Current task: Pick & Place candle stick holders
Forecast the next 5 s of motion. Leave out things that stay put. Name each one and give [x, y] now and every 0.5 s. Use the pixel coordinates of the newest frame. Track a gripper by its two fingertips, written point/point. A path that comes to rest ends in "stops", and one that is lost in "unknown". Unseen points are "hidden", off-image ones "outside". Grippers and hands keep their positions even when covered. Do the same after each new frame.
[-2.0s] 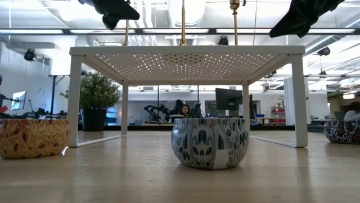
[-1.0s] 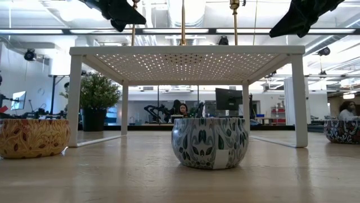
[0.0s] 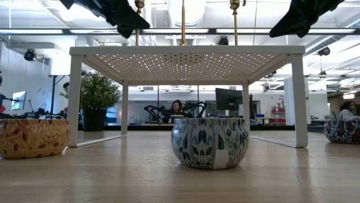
robot's left gripper: [149, 28]/[148, 27] [149, 32]/[148, 31] [146, 35]/[145, 33] [137, 37]/[134, 30] [105, 36]/[102, 26] [81, 35]/[77, 25] [50, 16]/[43, 3] outside outside outside outside
robot's right gripper: [269, 35]/[269, 37] [269, 35]/[269, 37] [269, 35]/[269, 37] [269, 35]/[269, 37] [269, 35]/[269, 37] [271, 33]/[271, 35] [287, 47]/[287, 49] [280, 43]/[280, 44] [277, 43]/[277, 44] stops

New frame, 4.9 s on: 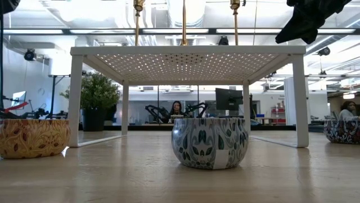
black candlestick holder: hidden [6, 5] [27, 7] [90, 19] [101, 26] [106, 28] [108, 29] stops
robot's left gripper: outside outside outside outside outside outside outside [116, 3]/outside [85, 12]/[82, 6] [79, 32]/[78, 29] [81, 50]/[82, 48]
robot's right gripper: [275, 41]/[275, 42] [275, 41]/[275, 43] [275, 41]/[275, 43] [275, 41]/[275, 43] [275, 41]/[275, 43] [275, 41]/[275, 43] [275, 41]/[275, 43] [275, 41]/[275, 43] [276, 42]/[276, 44] [300, 39]/[300, 39] [342, 19]/[342, 19]

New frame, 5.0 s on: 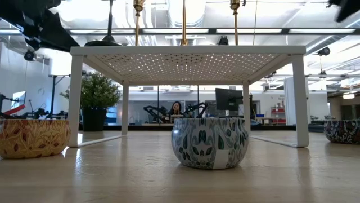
black candlestick holder: hidden hidden hidden hidden hidden hidden hidden [308, 9] [291, 15] [263, 25] [259, 26]
robot's left gripper: [81, 50]/[82, 48] [82, 48]/[83, 46] [83, 44]/[84, 43] stops
robot's right gripper: [342, 19]/[342, 19] outside outside outside outside outside outside outside outside outside [244, 1]/[244, 1]

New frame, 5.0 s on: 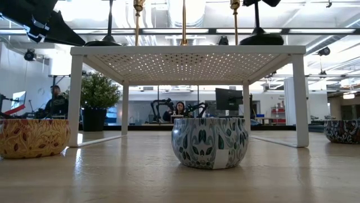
robot's right gripper: [244, 1]/[244, 1] [240, 12]/[240, 13] [241, 10]/[240, 14] [242, 5]/[241, 17] outside/[259, 14] [328, 23]/[323, 38] [349, 74]/[350, 80] [342, 93]/[344, 97] [349, 112]/[349, 114] [352, 121]/[352, 122] [354, 124]/[354, 124]

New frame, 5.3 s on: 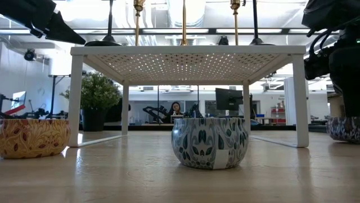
dark floral candle tin: [346, 129] [344, 131] [343, 132] [343, 132] [343, 132] [345, 132] [348, 110] [340, 61] [312, 14] [313, 75] [318, 128]
robot's right gripper: [353, 123]/[353, 123] [345, 119]/[346, 120] [345, 119]/[346, 121] [344, 119]/[345, 121] [346, 122]/[346, 123] [349, 123]/[349, 123] [352, 101]/[352, 101] [340, 56]/[340, 56] [308, 4]/[308, 4] outside [296, 5]/[296, 5]

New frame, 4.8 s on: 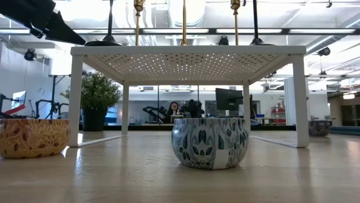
robot's right gripper: outside [323, 38]/[323, 38] [338, 64]/[342, 66] [307, 66]/[313, 68] [321, 98]/[325, 93] [311, 101]/[314, 103] [307, 111]/[311, 113] [310, 122]/[316, 123] [308, 128]/[320, 131] [310, 137]/[326, 139] [308, 137]/[323, 138]

